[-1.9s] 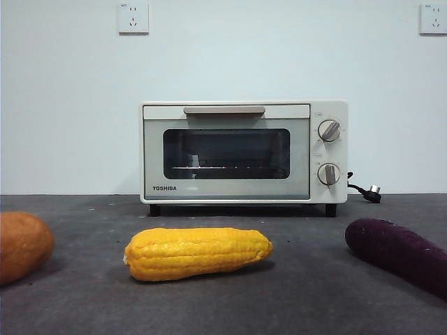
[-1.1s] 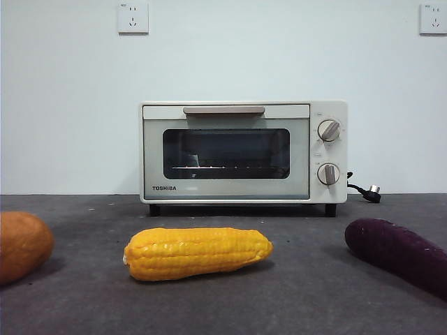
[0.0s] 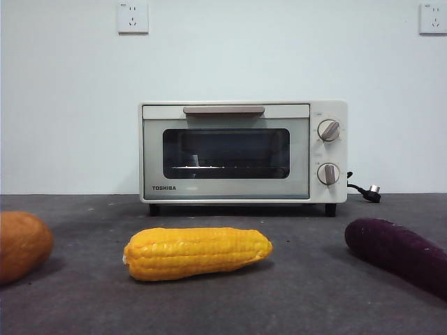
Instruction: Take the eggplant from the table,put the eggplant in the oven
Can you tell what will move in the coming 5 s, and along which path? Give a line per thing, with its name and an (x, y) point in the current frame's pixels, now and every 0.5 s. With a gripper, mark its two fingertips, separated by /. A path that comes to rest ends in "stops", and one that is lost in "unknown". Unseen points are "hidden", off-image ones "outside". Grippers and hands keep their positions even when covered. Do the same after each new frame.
oven door: (226, 152) (226, 152) (226, 152) (226, 152) (226, 152) (226, 152) (225, 162) (224, 201) (224, 205) stops
left gripper: outside (179, 33)/(181, 30) (199, 84)/(201, 81) (203, 95)/(206, 93) (210, 104)/(212, 101) (233, 108)/(235, 105) (270, 125)/(273, 122) (284, 127)/(286, 123) (267, 114)/(269, 110) outside outside

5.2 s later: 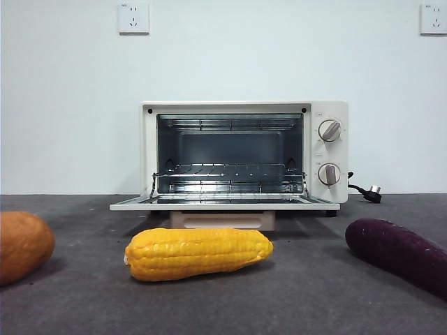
purple eggplant: (407, 257) (407, 257) (407, 257) (407, 257) (407, 257) (406, 257) (404, 251) (390, 189) (298, 106) (232, 135) (234, 149)
right gripper: outside outside outside (409, 53)/(446, 57) (404, 179)/(446, 187) (409, 250)/(446, 259) (440, 284)/(446, 281) (424, 213)/(439, 213) (308, 114)/(338, 120) (227, 140)/(245, 151) (221, 148)/(235, 162)

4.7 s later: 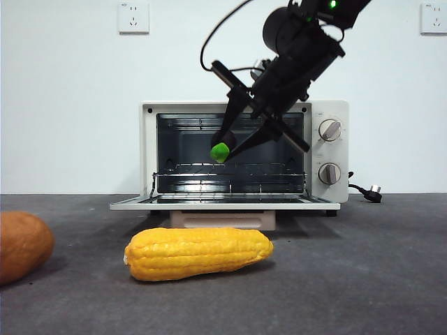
purple eggplant: (223, 145) (243, 153) (260, 159) stops
left gripper: outside outside outside outside outside outside outside outside (80, 36)/(83, 33) (78, 154)/(81, 151) (93, 201)/(95, 198)
right gripper: (212, 147)/(226, 161) (229, 149)/(244, 162) (241, 143)/(258, 157) (242, 109)/(260, 123) (271, 17)/(290, 32) outside outside outside outside outside outside

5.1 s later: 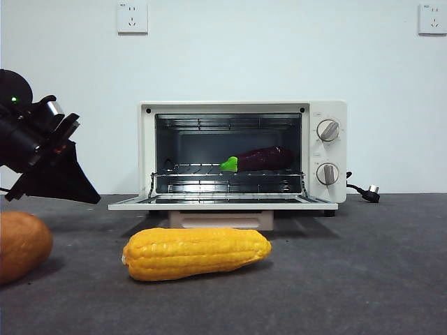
oven door: (224, 205) (224, 205) (224, 205) (224, 202) (226, 187) (226, 171) (226, 157) (226, 152) stops
purple eggplant: (260, 159) (260, 159) (260, 159) (260, 158) (261, 154) (260, 151) (260, 149) (257, 156) stops
left gripper: (96, 202)/(99, 199) (103, 213)/(106, 209) (116, 228)/(119, 225) (129, 224)/(131, 220) (136, 207)/(139, 203) (144, 189)/(146, 186) (152, 165)/(153, 162) (152, 146)/(153, 143) (154, 124)/(154, 121) outside outside

